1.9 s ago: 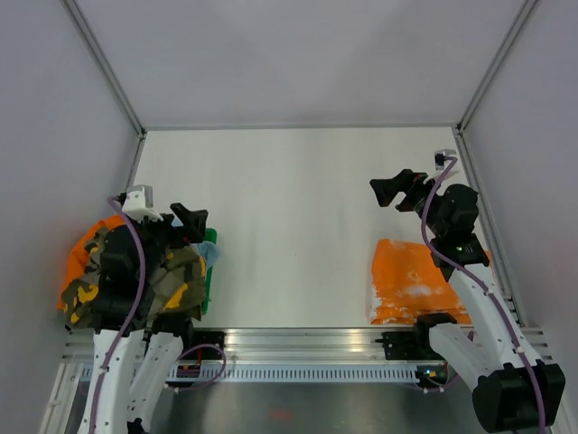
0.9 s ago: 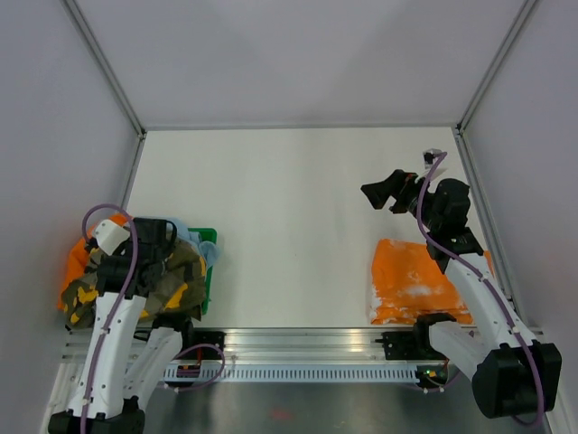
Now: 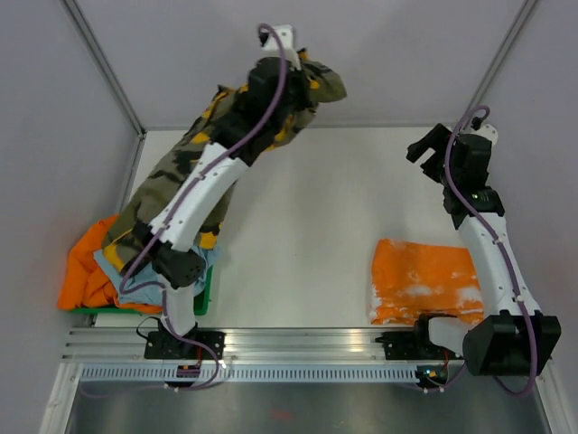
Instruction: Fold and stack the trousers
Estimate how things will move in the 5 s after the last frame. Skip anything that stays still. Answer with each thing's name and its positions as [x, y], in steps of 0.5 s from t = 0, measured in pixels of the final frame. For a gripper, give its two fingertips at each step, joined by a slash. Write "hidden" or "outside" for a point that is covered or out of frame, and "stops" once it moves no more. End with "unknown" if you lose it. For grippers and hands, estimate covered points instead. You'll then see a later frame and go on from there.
camouflage trousers: [210, 156] [311, 184] [300, 194] [294, 199] [293, 200] [306, 191] [325, 186] [331, 185] [330, 185] [326, 182] [322, 178]
robot's left gripper: [305, 81]/[305, 81] [321, 166]/[321, 166] [279, 182]/[280, 182] [249, 198]/[277, 199] [242, 194]/[274, 199] [231, 218]/[263, 222] [209, 210]/[241, 206] [237, 210]/[264, 204] [233, 219]/[251, 207] [226, 182]/[226, 182] [185, 139]/[211, 131]
robot's right gripper: [410, 147]/[435, 164] [445, 150]/[469, 174] [403, 172]/[426, 189] [352, 203]/[376, 215] [357, 211]/[375, 219] [377, 174]/[377, 174] [420, 136]/[425, 137] [403, 151]/[422, 158] [359, 177]/[376, 181] [360, 186]/[376, 191] [363, 186]/[380, 191]

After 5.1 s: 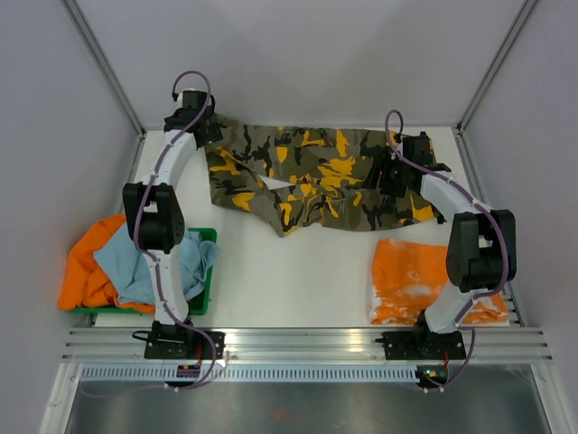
camouflage trousers: [322, 177] [321, 176] [321, 176] [313, 179] [310, 182] [308, 184] [307, 184] [306, 183] stops
robot's left gripper: [186, 147]/[212, 138] [202, 195]/[225, 185] [215, 186]/[215, 186] [170, 176]/[170, 176] [159, 180]/[181, 162] [161, 197]/[184, 180] [160, 209]/[173, 190] [167, 195]/[167, 195] [117, 158]/[141, 150] [135, 181]/[163, 171] [141, 178]/[169, 167]
robot's right gripper: [363, 186]/[380, 191] [364, 188]/[381, 193] [366, 192]/[384, 197] [370, 193]/[388, 198] [371, 199]/[389, 204] [383, 195]/[401, 202] [382, 197]/[399, 204] [381, 198]/[399, 206] [381, 199]/[398, 207] [389, 207]/[397, 211] [415, 208]/[415, 208]

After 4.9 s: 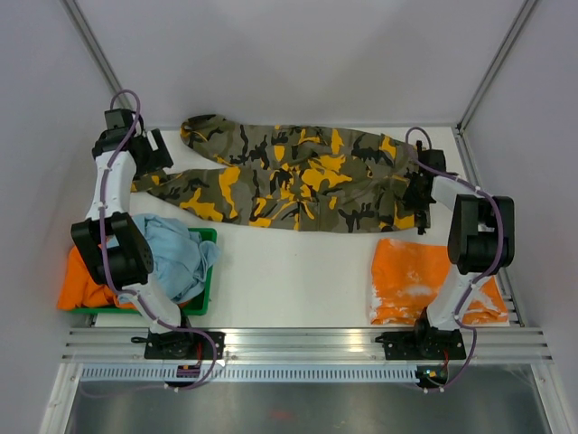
camouflage trousers: [300, 181] [316, 186] [323, 189] [322, 188] [321, 188] [320, 188] [319, 188] [316, 188] [308, 186] stops
robot's left gripper: [141, 178]/[169, 167] [144, 193]/[171, 182] [169, 218]/[186, 199] [175, 197]/[175, 197] [146, 146]/[160, 136] [145, 222]/[160, 201] [147, 204]/[154, 183] [143, 198]/[143, 198] [114, 161]/[114, 160] [124, 201]/[143, 181] [153, 211]/[164, 189]
robot's right gripper: [407, 208]/[407, 208] [446, 211]/[446, 211] [420, 194]/[420, 194] [414, 197]/[414, 197] [409, 202]/[409, 202] [407, 208]/[407, 208] [406, 210]/[406, 210] [406, 211]/[406, 211] [402, 219]/[402, 219] stops

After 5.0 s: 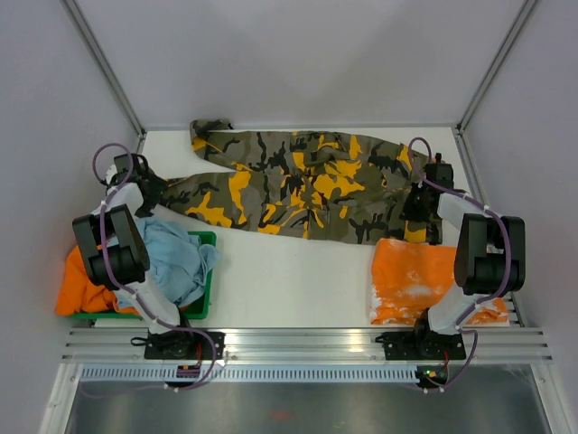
camouflage trousers: [305, 185] [305, 185] [305, 185] [296, 186] [287, 186] [290, 185] [309, 187] [325, 190] stops
robot's left gripper: [153, 212]/[164, 190] [138, 204]/[143, 182] [139, 192]/[139, 192] [99, 167]/[99, 167] [114, 157]/[121, 153] [136, 163]/[161, 151] [151, 155]/[177, 142] [157, 197]/[181, 181] [174, 166]/[197, 153] [196, 154]/[215, 139] [200, 152]/[218, 137]
robot's right gripper: [401, 216]/[401, 216] [403, 215]/[403, 215] [402, 219]/[402, 219] [399, 221]/[399, 221] [397, 219]/[397, 219] [402, 209]/[402, 209] [436, 207]/[436, 207] [458, 206]/[458, 206] [413, 170]/[413, 170] [345, 161]/[354, 162] [349, 147]/[366, 148]

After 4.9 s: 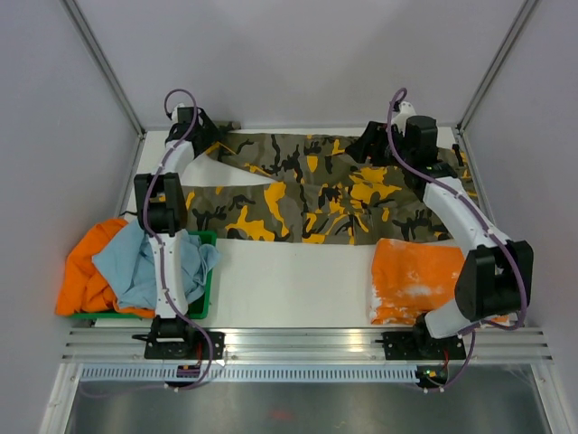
robot's left gripper: [200, 152]/[218, 137] [210, 143]/[213, 141] [194, 167]/[196, 163] [172, 142]/[198, 135] [217, 147]/[239, 159] [203, 142]/[225, 152] [209, 145]/[209, 145] [156, 141]/[156, 141] [142, 160]/[164, 147] [171, 144]/[194, 135] [176, 153]/[192, 140]
robot's right gripper: [346, 149]/[363, 151] [353, 153]/[371, 154] [351, 167]/[369, 169] [351, 173]/[369, 175] [349, 178]/[367, 181] [347, 177]/[364, 180] [343, 177]/[361, 180] [338, 177]/[356, 180] [338, 185]/[355, 188] [336, 190]/[353, 193] [337, 197]/[354, 200]

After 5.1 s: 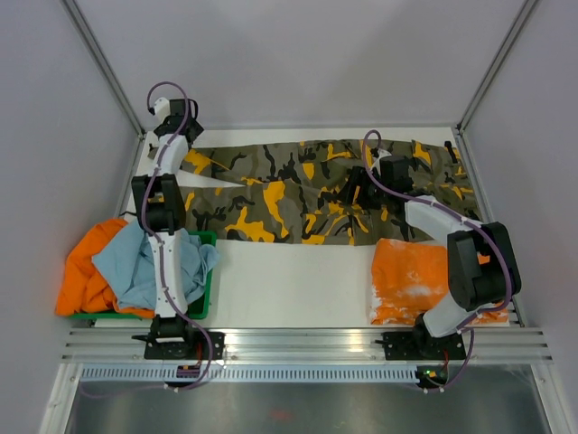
robot's left gripper: [178, 147]/[193, 133] [181, 155]/[191, 139] [181, 154]/[191, 140] [189, 155]/[204, 149] [187, 156]/[196, 153] [190, 158]/[190, 158] [175, 164]/[175, 164] [171, 202]/[178, 192] [148, 161]/[158, 143] [180, 172]/[180, 172] [190, 154]/[190, 154]
robot's right gripper: [337, 197]/[355, 200] [337, 202]/[354, 206] [336, 202]/[353, 206] [335, 204]/[352, 208] [335, 206]/[352, 209] [335, 207]/[353, 211] [335, 211]/[352, 215] [335, 213]/[352, 217] [335, 214]/[352, 218] [331, 186]/[348, 191] [330, 177]/[346, 183]

